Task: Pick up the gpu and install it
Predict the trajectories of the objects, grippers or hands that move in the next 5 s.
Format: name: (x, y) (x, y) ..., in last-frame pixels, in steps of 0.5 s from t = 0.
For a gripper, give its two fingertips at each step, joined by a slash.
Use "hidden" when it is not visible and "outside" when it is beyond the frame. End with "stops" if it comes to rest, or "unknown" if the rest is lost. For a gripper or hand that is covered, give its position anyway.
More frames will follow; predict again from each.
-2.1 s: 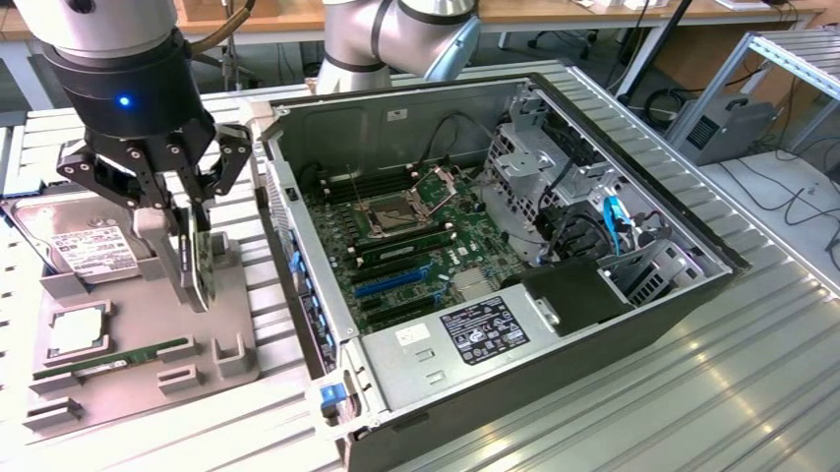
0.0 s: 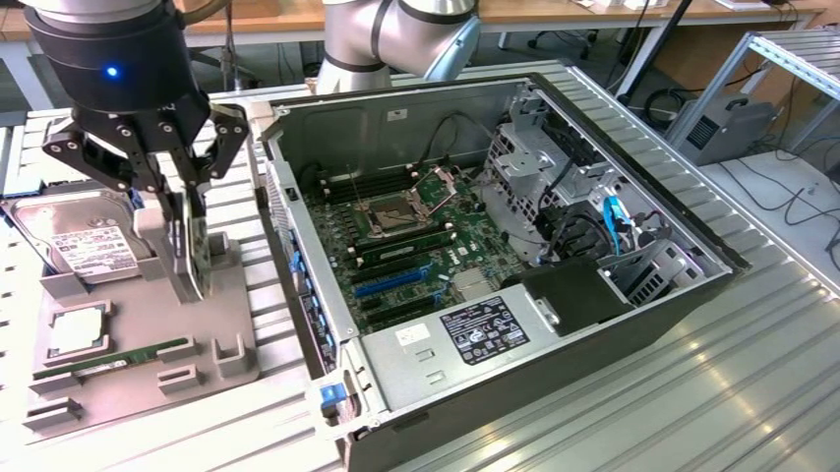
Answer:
graphics card: (188, 237) (186, 232) (185, 227) (184, 224) (183, 221) (182, 219) (181, 216) (180, 213) (179, 211) (178, 208) (176, 205)
gripper: (198, 210)/(177, 213) (197, 206)/(175, 209) (196, 202)/(174, 206) (194, 198)/(172, 202) (193, 195)/(171, 198) (192, 192)/(170, 196) (191, 189)/(169, 193) (190, 186)/(167, 190) (189, 183)/(166, 186) (188, 180)/(165, 183) (187, 176)/(163, 180)

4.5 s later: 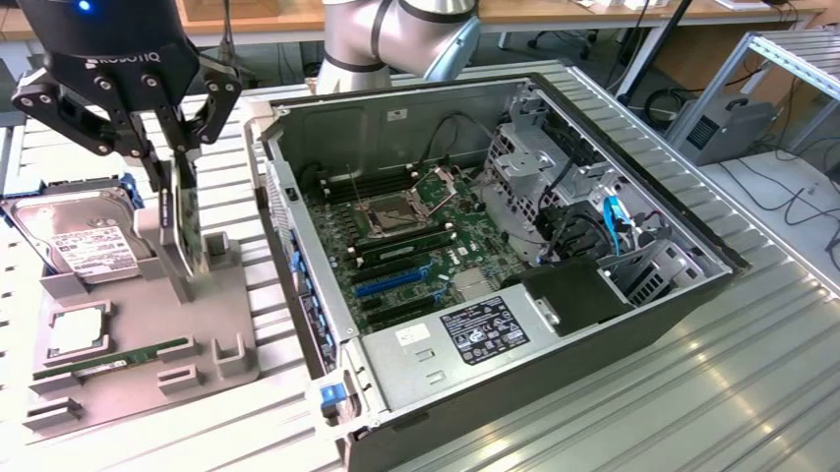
graphics card: (178, 208) (176, 205) (174, 201) (172, 197) (172, 194) (170, 191) (168, 188) (167, 184) (166, 180) (165, 177) (163, 174)
gripper: (188, 180)/(165, 183) (187, 176)/(163, 180) (186, 173)/(162, 176) (184, 169)/(160, 172) (183, 165)/(159, 168) (182, 162)/(158, 165) (181, 158)/(156, 161) (179, 155)/(155, 158) (178, 151)/(153, 154) (177, 148)/(152, 151) (176, 145)/(151, 147)

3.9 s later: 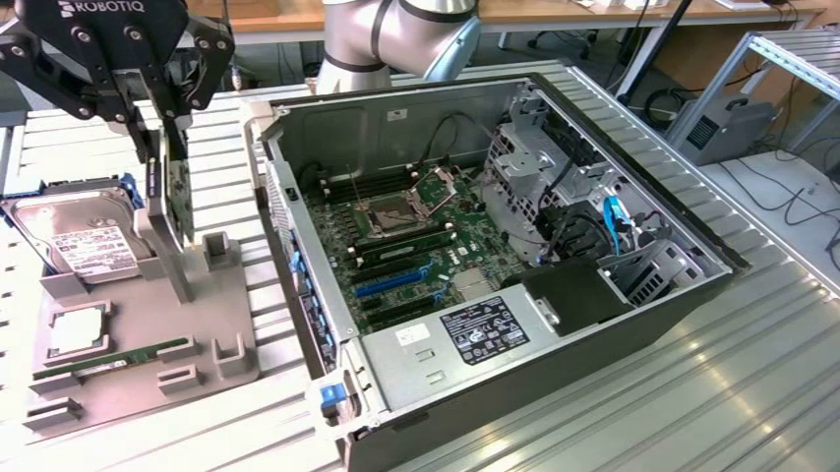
graphics card: (167, 181) (165, 178) (164, 174) (162, 171) (161, 168) (160, 165) (159, 161) (157, 157) (155, 153) (154, 148) (152, 144)
gripper: (179, 152)/(154, 155) (177, 149)/(152, 151) (176, 145)/(151, 148) (175, 142)/(150, 145) (174, 138)/(148, 141) (173, 134)/(146, 136) (171, 130)/(145, 132) (170, 125)/(143, 128) (168, 121)/(141, 124) (167, 116)/(139, 118) (165, 112)/(138, 115)

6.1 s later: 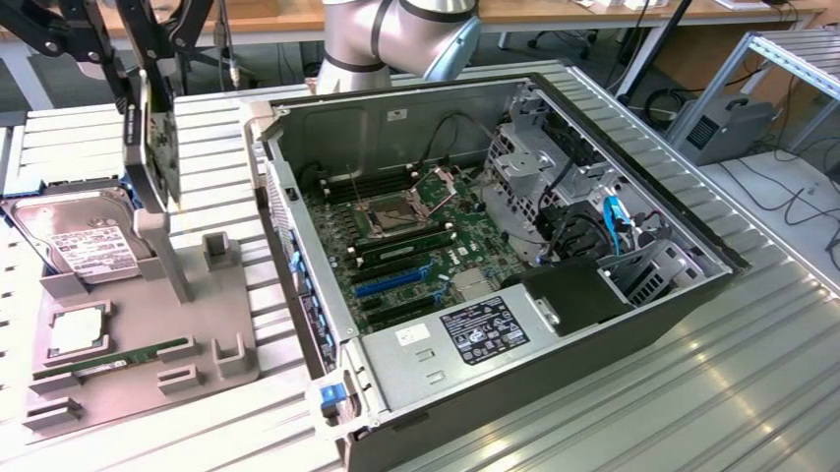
graphics card: (148, 136) (147, 134) (148, 133) (150, 134) (156, 139) (162, 144) (168, 150) (172, 157) (177, 164) (181, 171) (186, 178)
gripper: (163, 103)/(135, 105) (162, 100)/(134, 103) (162, 101)/(134, 103) (165, 103)/(137, 105) (169, 104)/(141, 107) (176, 109)/(148, 111) (182, 116)/(154, 119) (186, 125)/(159, 127) (190, 132)/(163, 135) (194, 140)/(168, 143) (199, 146)/(173, 149)

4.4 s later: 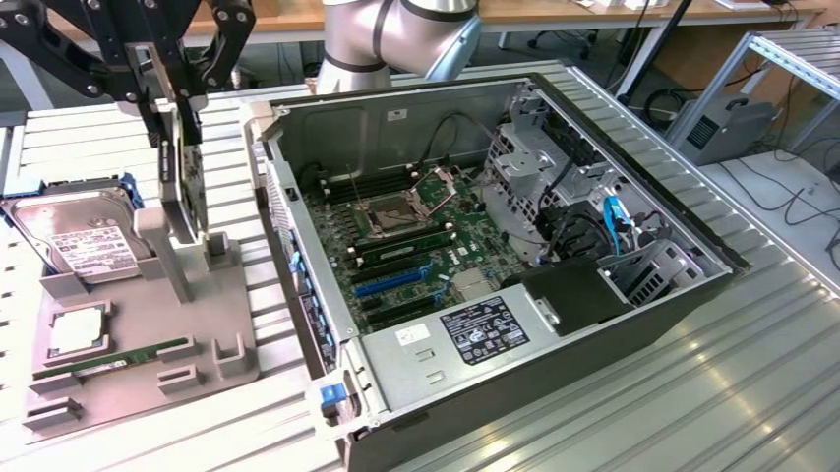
graphics card: (180, 169) (185, 177) (194, 180) (201, 182) (205, 183) (211, 184) (216, 184) (222, 185) (230, 185) (238, 185) (245, 185)
gripper: (193, 139)/(167, 141) (198, 146)/(172, 148) (208, 147)/(183, 150) (213, 150)/(188, 153) (217, 153)/(191, 156) (222, 155)/(197, 158) (228, 157)/(203, 160) (235, 158)/(211, 161) (242, 158)/(218, 161) (249, 159)/(225, 162) (254, 159)/(231, 162)

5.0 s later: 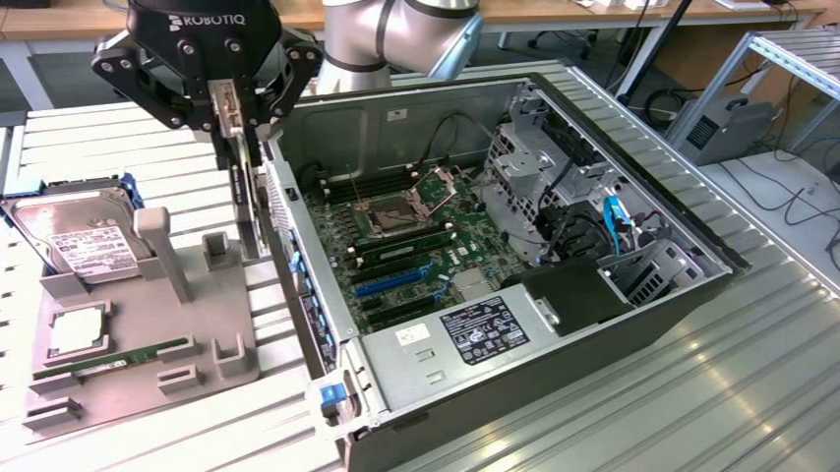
graphics card: (245, 185) (249, 185) (255, 185) (266, 186) (290, 189) (311, 192) (326, 193) (334, 193) (343, 193) (350, 194) (357, 194)
gripper: (254, 159)/(231, 162) (258, 160)/(235, 163) (262, 160)/(239, 163) (274, 161)/(252, 164) (297, 164)/(275, 167) (324, 170)/(304, 173) (332, 171)/(312, 174) (339, 172)/(320, 174) (346, 172)/(327, 175) (353, 173)/(334, 176) (360, 174)/(341, 177)

